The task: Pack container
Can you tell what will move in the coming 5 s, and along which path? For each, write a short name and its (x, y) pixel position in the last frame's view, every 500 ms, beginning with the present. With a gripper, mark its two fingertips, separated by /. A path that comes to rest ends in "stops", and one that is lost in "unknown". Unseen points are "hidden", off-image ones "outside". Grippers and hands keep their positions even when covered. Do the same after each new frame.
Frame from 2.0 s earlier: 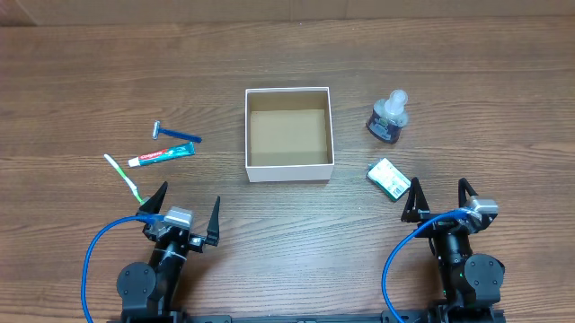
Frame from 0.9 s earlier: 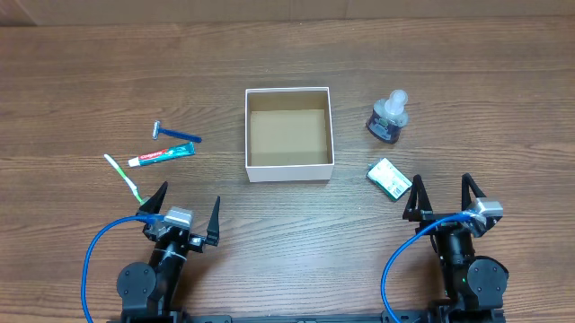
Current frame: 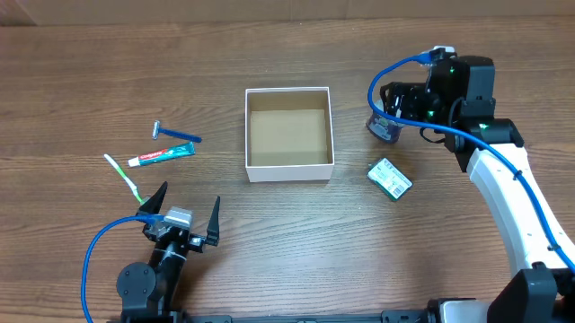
clear pump soap bottle: (388, 118) (387, 118) (346, 114) (305, 110) (270, 105) (272, 114) (274, 121) stops
right gripper: (386, 117)/(385, 90) (385, 113)/(385, 96) (345, 112)/(348, 95) (305, 110)/(311, 95) (271, 108)/(280, 92) (270, 113)/(279, 98) (269, 115)/(277, 98) (268, 115)/(262, 89) (293, 129)/(294, 103) (301, 142)/(305, 116) (288, 145)/(295, 122)

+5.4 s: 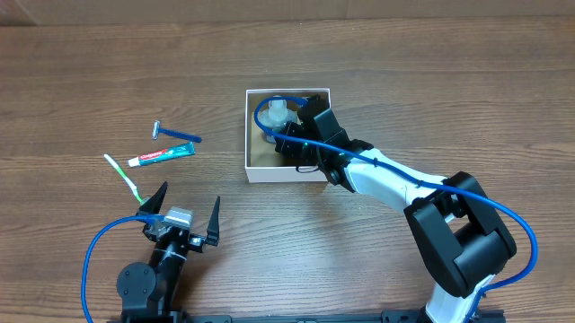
clear pump soap bottle: (278, 118) (280, 108) stops
green and white soap packet: hidden hidden hidden (390, 179) (390, 179) (390, 179) (387, 177) (382, 164) (378, 145) (377, 137) (378, 123)
right gripper: (278, 147)/(287, 127) (281, 137)/(289, 119) (289, 133)/(295, 114) (327, 133)/(323, 107) (391, 169)/(373, 137) (407, 188)/(384, 156) (395, 189)/(376, 162) (391, 171)/(372, 153) (389, 143)/(363, 135) (390, 133)/(363, 133) (390, 117)/(366, 117)

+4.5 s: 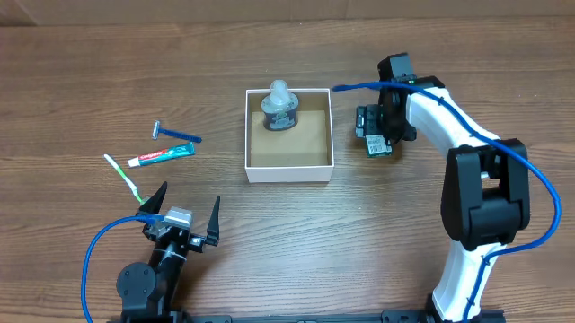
green and white soap packet: (377, 137) (378, 123) (353, 88) (324, 107) (310, 114) (309, 125) (307, 140) stops
white open cardboard box: (289, 135) (289, 135) (289, 135) (289, 135) (291, 136) (297, 137) stops
left gripper: (166, 182)/(218, 196) (166, 182)/(218, 196) (166, 182)/(218, 196) (166, 182)/(218, 196) (166, 182)/(218, 196) (166, 182)/(218, 196) (166, 182)/(218, 196) (166, 182)/(218, 196) (149, 163)/(208, 170) (135, 177)/(182, 171) (121, 190)/(156, 172)
right gripper: (390, 133)/(363, 133) (390, 117)/(366, 117) (365, 86)/(341, 83) (336, 103)/(312, 101) (323, 110)/(298, 109) (329, 107)/(301, 105) (367, 79)/(331, 70) (525, 97)/(492, 61) stops

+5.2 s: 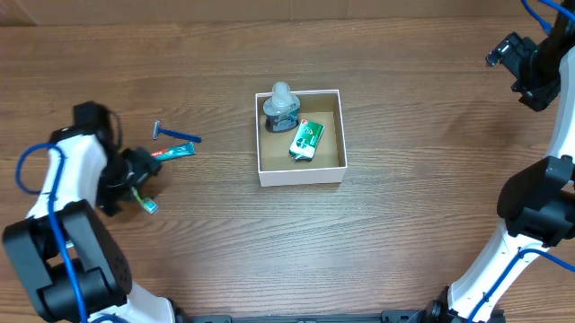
green and white toothbrush: (130, 183) (130, 183) (143, 162) (225, 121) (315, 118) (306, 139) (295, 161) (293, 165) stops
teal and red toothpaste tube: (163, 155) (163, 155) (164, 155) (167, 154) (167, 154) (167, 154) (167, 154) (167, 154) (169, 153) (225, 132) (294, 107)
left gripper: (115, 196)/(146, 172) (120, 187)/(133, 177) (135, 156)/(142, 153) (221, 110)/(228, 110) (312, 114)/(319, 117) (279, 104)/(298, 113) (240, 83)/(273, 100) (167, 141)/(203, 131) (161, 155)/(178, 146) (219, 133)/(230, 132) (288, 105)/(297, 112)

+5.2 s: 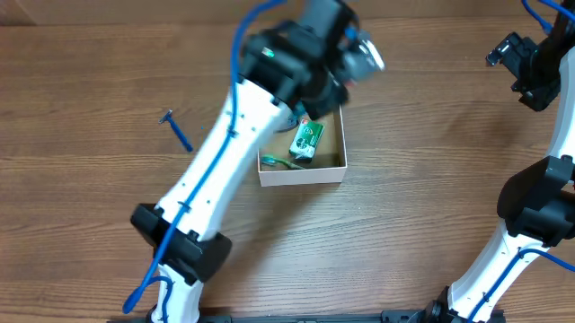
teal and red toothpaste tube: (322, 97) (307, 144) (309, 147) stops
blue disposable razor: (177, 131) (177, 131) (177, 131) hidden hidden hidden hidden (317, 129) (309, 144) (305, 153) (305, 153)
left gripper: (316, 93)/(323, 104) (307, 121)/(317, 134) (209, 86)/(240, 90) (168, 108)/(199, 99) (176, 145)/(191, 134) (181, 104)/(188, 101) (234, 86)/(238, 88) (278, 121)/(292, 127) (201, 124)/(246, 125) (126, 167)/(196, 163) (142, 192)/(207, 190)

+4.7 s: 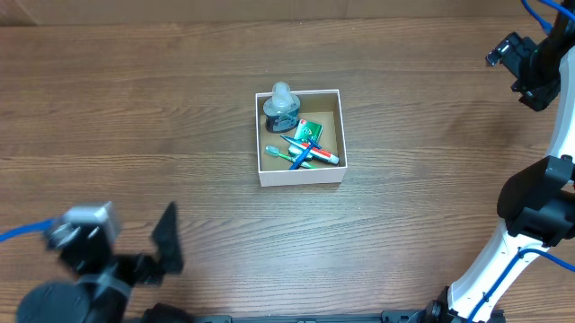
left gripper: (97, 208)/(172, 203) (172, 181)/(230, 182) (152, 180)/(201, 177) (148, 184)/(198, 181) (144, 188)/(195, 185) stops
right gripper: (525, 97)/(492, 61) (525, 97)/(492, 61) (525, 97)/(492, 61) (517, 94)/(485, 59) (510, 92)/(477, 58) (421, 36)/(433, 13) (408, 62)/(464, 44) (402, 154)/(463, 137) (399, 183)/(454, 167) (394, 188)/(446, 173) (403, 183)/(456, 175)

